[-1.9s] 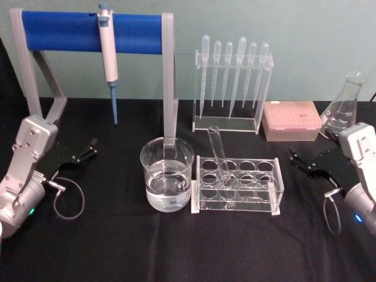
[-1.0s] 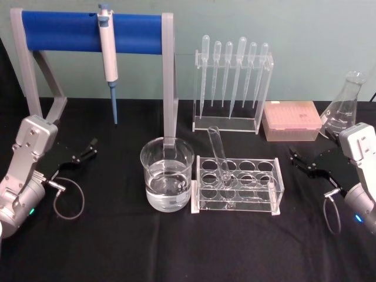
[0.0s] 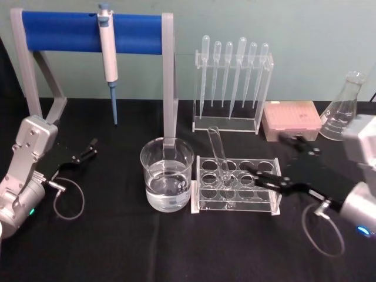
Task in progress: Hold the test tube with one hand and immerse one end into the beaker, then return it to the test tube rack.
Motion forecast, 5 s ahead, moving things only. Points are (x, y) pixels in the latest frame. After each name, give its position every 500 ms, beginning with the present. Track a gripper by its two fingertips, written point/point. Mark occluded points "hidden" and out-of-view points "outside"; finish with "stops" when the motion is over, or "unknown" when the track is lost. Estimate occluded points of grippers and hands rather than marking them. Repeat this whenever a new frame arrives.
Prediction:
clear glass test tube: (222, 166) (222, 166) (222, 166) (222, 166) (229, 154) (239, 127) stops
robot's right gripper: (251, 169)/(279, 139) (214, 168)/(238, 137) (203, 160)/(226, 133) (204, 156)/(217, 140) (218, 135)/(224, 130) (231, 106)/(238, 101) stops

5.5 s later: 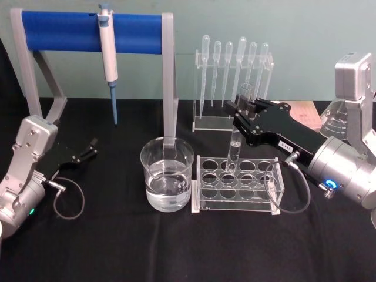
clear glass test tube: (238, 128) (238, 128) (238, 128) (236, 126) (220, 113) (179, 102) (173, 126) (167, 150) (167, 155) stops
robot's right gripper: (230, 109)/(237, 104) (230, 109)/(237, 104) (230, 109)/(237, 104) (230, 109)/(237, 104) (212, 90)/(219, 84) (161, 80)/(168, 73) (152, 120)/(159, 113) (152, 140)/(158, 133) stops

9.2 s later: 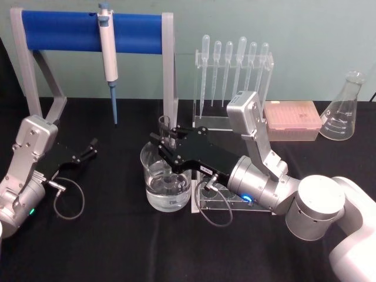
clear glass test tube: (167, 155) (167, 155) (167, 155) (167, 155) (167, 155) (167, 155) (167, 155) (167, 155) (171, 152) (195, 141) (219, 131)
robot's right gripper: (154, 139)/(160, 133) (154, 139)/(160, 133) (154, 139)/(160, 133) (154, 139)/(160, 133) (154, 139)/(160, 133) (154, 139)/(160, 133) (154, 139)/(160, 133) (154, 139)/(160, 133) (151, 134)/(158, 127) (150, 88)/(157, 80) (204, 87)/(212, 79)

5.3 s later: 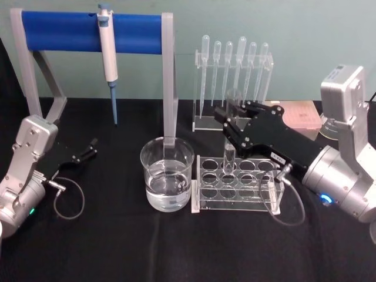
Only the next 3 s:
clear glass test tube: (231, 132) (230, 141) (233, 147) (228, 157) (224, 165) stops
robot's right gripper: (218, 115)/(226, 108) (218, 123)/(226, 117) (222, 130)/(229, 124) (214, 142)/(220, 136) (211, 149)/(218, 143) (221, 169)/(242, 149) (294, 170)/(331, 153)

